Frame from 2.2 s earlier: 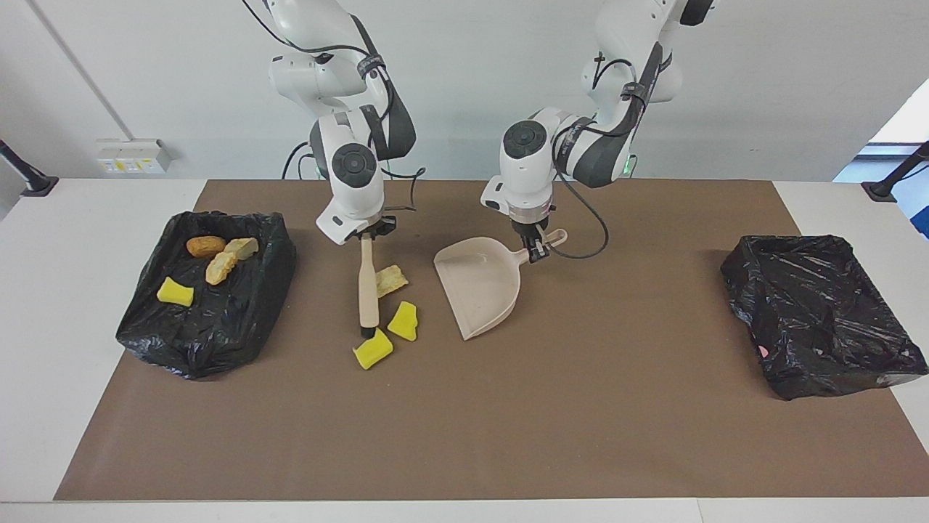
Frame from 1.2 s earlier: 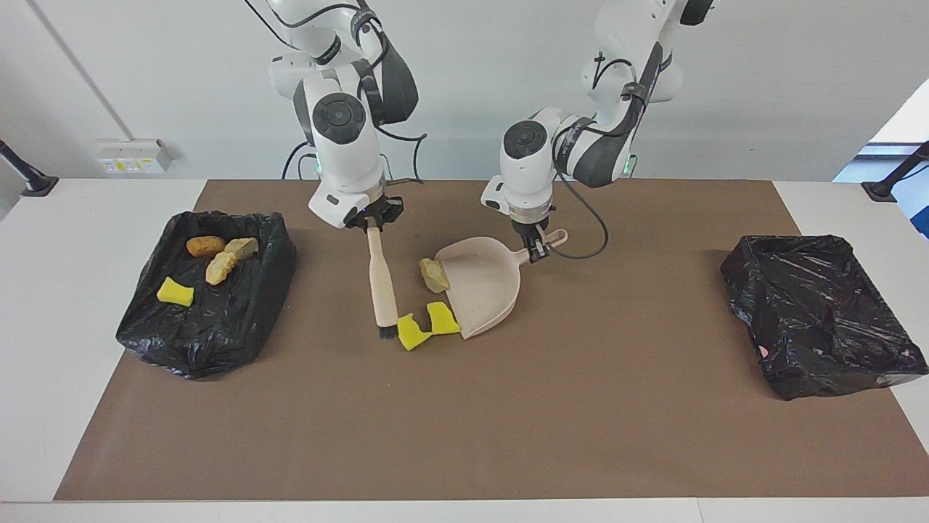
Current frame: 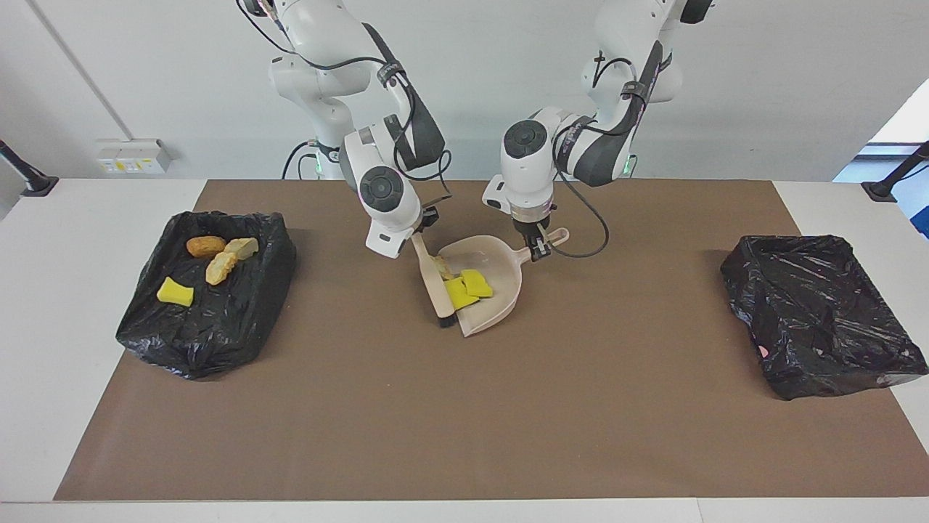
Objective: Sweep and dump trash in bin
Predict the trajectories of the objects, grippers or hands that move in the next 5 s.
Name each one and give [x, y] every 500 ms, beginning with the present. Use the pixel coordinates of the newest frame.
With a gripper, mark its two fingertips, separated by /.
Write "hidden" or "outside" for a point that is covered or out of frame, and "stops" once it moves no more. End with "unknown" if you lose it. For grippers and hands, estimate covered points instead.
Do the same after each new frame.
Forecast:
beige hand brush: [434, 282] [442, 275] [406, 261] [422, 253] [441, 245] [408, 244] [384, 244] [390, 242] [410, 238] [442, 232] [476, 229]
beige dustpan: [485, 279] [486, 278] [486, 278] [488, 277] [491, 276] [510, 278] [570, 277] [653, 277] [719, 276] [758, 269] [825, 261]
yellow sponge: [460, 292] [474, 295] [475, 295] [475, 293] [475, 292] [494, 294] [552, 293] [637, 293] [707, 291] [747, 283] [811, 275]
yellow sponge with green backing: [476, 283] [492, 282] [493, 282] [493, 281] [493, 280] [514, 283] [574, 283] [658, 281] [726, 278] [766, 270] [833, 263]
piece of bread: [440, 270] [455, 266] [452, 269] [460, 265] [469, 261] [490, 263] [546, 261] [622, 261] [684, 261] [721, 254] [782, 248]
robot's left gripper: [531, 250]/[536, 260] [533, 251]/[538, 261] [534, 251]/[539, 261] [536, 253]/[541, 264] [537, 254]/[541, 264] [554, 259]/[557, 270] [624, 256]/[628, 268] [717, 253]/[724, 265] [792, 240]/[803, 250] [856, 227]/[870, 237] [915, 221]/outside
robot's right gripper: [408, 234]/[418, 231] [437, 223]/[447, 221] [404, 209]/[415, 209] [395, 200]/[405, 199] [435, 197]/[444, 195] [403, 192]/[414, 192] [385, 192]/[396, 192] [386, 190]/[397, 191] [434, 186]/[444, 186] [467, 185]/[477, 185] [476, 192]/[486, 192]

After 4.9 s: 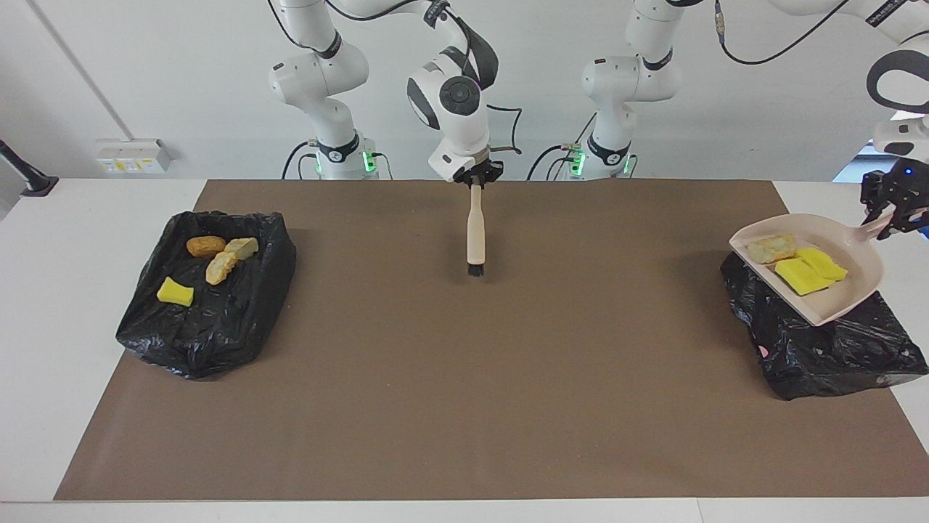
beige dustpan: [813, 261] [861, 260] [878, 264] [897, 256] [896, 255] [847, 272] [742, 305] [638, 331] [566, 360] [522, 363] [487, 362]
yellow sponge: [801, 275] [838, 276] [840, 284] [833, 293] stops
yellow sponge with green backing: [822, 263] [865, 263] [868, 271] [871, 274] [854, 282] [843, 288] [851, 289] stops
piece of bread: [772, 248] [812, 248] [807, 259] [780, 264] [772, 264] [772, 264] hidden [772, 264] stops
robot's left gripper: [901, 224]/[915, 234] outside outside outside outside outside [793, 245]/[808, 255] [665, 266]/[680, 272] [567, 297]/[582, 299] [512, 301]/[527, 302] [491, 305]/[505, 307]
robot's right gripper: [475, 191]/[485, 190] [478, 194]/[487, 194] [472, 195]/[496, 194] [451, 197]/[487, 197] [389, 216]/[429, 221] [300, 215]/[347, 219] [262, 186]/[312, 193] [259, 191]/[308, 198] [241, 191]/[289, 200] [235, 192]/[283, 199] [233, 186]/[283, 192]

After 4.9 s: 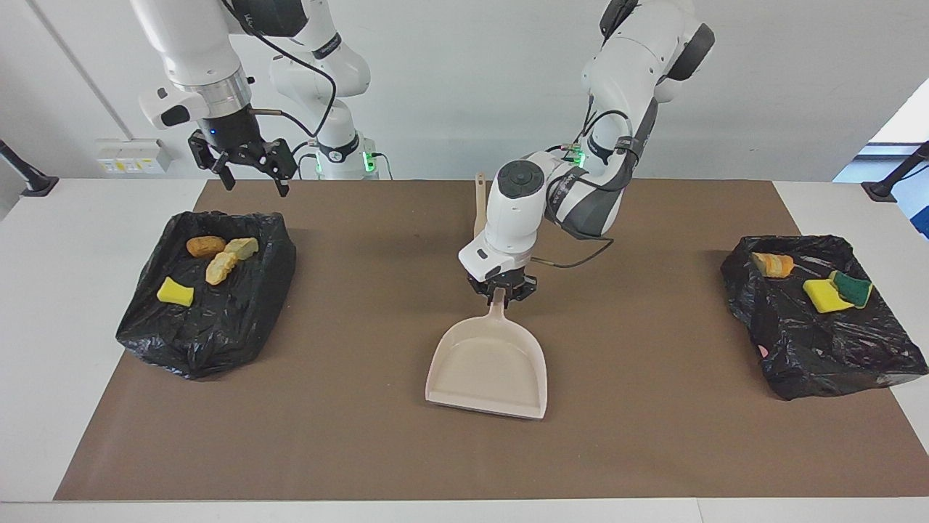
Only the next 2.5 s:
robot's left gripper: [493, 304]/[506, 306] [482, 304]/[519, 309] [531, 298]/[574, 296] [625, 257]/[673, 258] [703, 198]/[756, 202] [727, 174]/[780, 178]

